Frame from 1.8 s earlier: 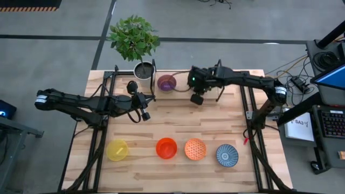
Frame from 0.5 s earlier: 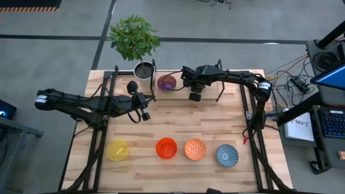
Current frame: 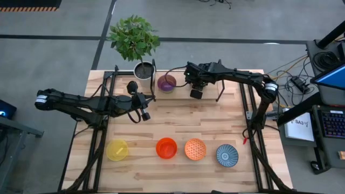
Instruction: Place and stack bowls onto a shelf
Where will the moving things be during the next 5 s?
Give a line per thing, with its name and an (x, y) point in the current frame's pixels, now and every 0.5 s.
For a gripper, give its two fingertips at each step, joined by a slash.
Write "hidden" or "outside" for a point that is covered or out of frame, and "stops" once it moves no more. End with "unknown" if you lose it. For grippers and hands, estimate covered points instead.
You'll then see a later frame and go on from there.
robot's left gripper: (155, 96)/(155, 96) (155, 96)/(155, 96) (155, 96)/(155, 96) (155, 96)/(155, 96) (155, 96)/(155, 96) (155, 96)/(155, 96) (155, 96)/(155, 96) (155, 96)/(155, 96) (155, 96)/(155, 96) (162, 114)/(162, 114) (156, 138)/(156, 138)
robot's right gripper: (195, 85)/(196, 83) (194, 87)/(195, 83) (188, 83)/(189, 80) (187, 83)/(187, 83) (189, 81)/(189, 81) (195, 86)/(195, 86) (196, 84)/(196, 84) (196, 83)/(196, 83) (190, 79)/(190, 79) (192, 101)/(192, 101) (192, 107)/(192, 107)

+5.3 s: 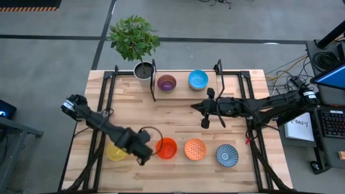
yellow plastic bowl: (117, 150) (117, 150) hidden (123, 148) (157, 118) (168, 86) (168, 80) (167, 81) (167, 83) stops
robot's left gripper: (140, 148)/(140, 148) (126, 152)/(129, 156) (126, 153)/(129, 156) (130, 157)/(130, 157) (158, 132)/(158, 132) (170, 95)/(170, 95) (168, 89)/(168, 89) (167, 89)/(167, 89) (168, 87)/(168, 90) (177, 104)/(177, 108) (168, 115)/(168, 118)
robot's right gripper: (191, 106)/(191, 106) (191, 106)/(191, 106) (190, 113)/(190, 113) (193, 114)/(193, 114) (197, 115)/(197, 115) (198, 117)/(198, 117) (199, 120)/(199, 120) (199, 120)/(199, 120) (199, 120)/(199, 120) (198, 120)/(198, 120) (195, 118)/(195, 118)

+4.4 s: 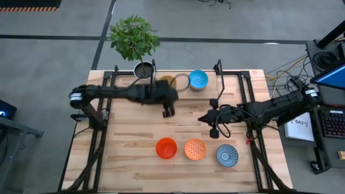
orange patterned bowl: (195, 149) (195, 149) (195, 149) (195, 149) (195, 149) (195, 150) (192, 138) (193, 104) (196, 84) (198, 78) (199, 78)
robot's left gripper: (174, 97)/(174, 100) (172, 117)/(172, 120) (157, 111)/(157, 115) stops
robot's right gripper: (198, 120)/(198, 120) (196, 118)/(196, 118) (189, 120)/(189, 120) (189, 131)/(189, 126) (192, 143)/(192, 138) (192, 142)/(192, 141) (193, 134)/(193, 134) (192, 95)/(192, 95) (204, 70)/(204, 69) (203, 69)/(203, 69) (200, 69)/(202, 67)

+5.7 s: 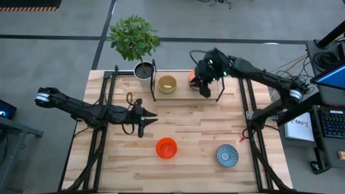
red plastic bowl: (166, 148) (166, 148) (166, 148) (166, 148) (163, 149) (169, 134) (170, 96) (169, 90) (168, 84) stops
robot's left gripper: (157, 116)/(158, 119) (159, 132)/(160, 135) (160, 136)/(162, 143) (160, 138)/(162, 144) (162, 141)/(162, 141) (165, 126)/(165, 126) (164, 92)/(164, 92) (156, 78)/(156, 78) (157, 76)/(157, 76) (159, 75)/(159, 75) (158, 75)/(161, 76)
robot's right gripper: (191, 84)/(190, 82) (198, 109)/(198, 107) (200, 119)/(200, 117) stops

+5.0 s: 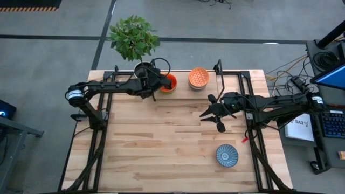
dark blue striped bowl: (227, 155) (227, 155) (227, 155) (227, 155) (227, 155) (223, 142) (213, 114) (204, 86) (200, 72) (199, 75) (198, 77)
robot's left gripper: (158, 75)/(162, 76) (167, 84)/(170, 87) (173, 118)/(173, 123) (167, 115)/(168, 120) (159, 112)/(160, 117) (158, 113)/(159, 118) (158, 113)/(159, 118) (157, 111)/(158, 116) (157, 111)/(157, 116) (157, 111)/(157, 116) (153, 114)/(153, 119)
robot's right gripper: (200, 120)/(200, 117) (200, 120)/(200, 117) (202, 122)/(201, 121) (208, 135)/(208, 134) (217, 143)/(217, 138) (223, 149)/(223, 145) (219, 147)/(219, 147) (199, 93)/(199, 93) (208, 69)/(208, 69) (206, 71)/(206, 70) (203, 66)/(204, 64)

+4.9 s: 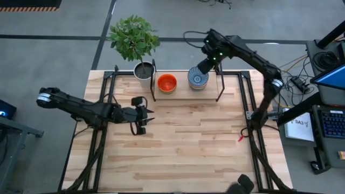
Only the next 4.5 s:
robot's left gripper: (154, 112)/(155, 117) (147, 108)/(148, 113) (142, 107)/(143, 112) (137, 104)/(138, 109) stops
robot's right gripper: (205, 67)/(207, 66) (199, 79)/(200, 77) (206, 102)/(206, 100) (217, 112)/(217, 110) (222, 114)/(222, 111) (221, 121)/(220, 119) stops

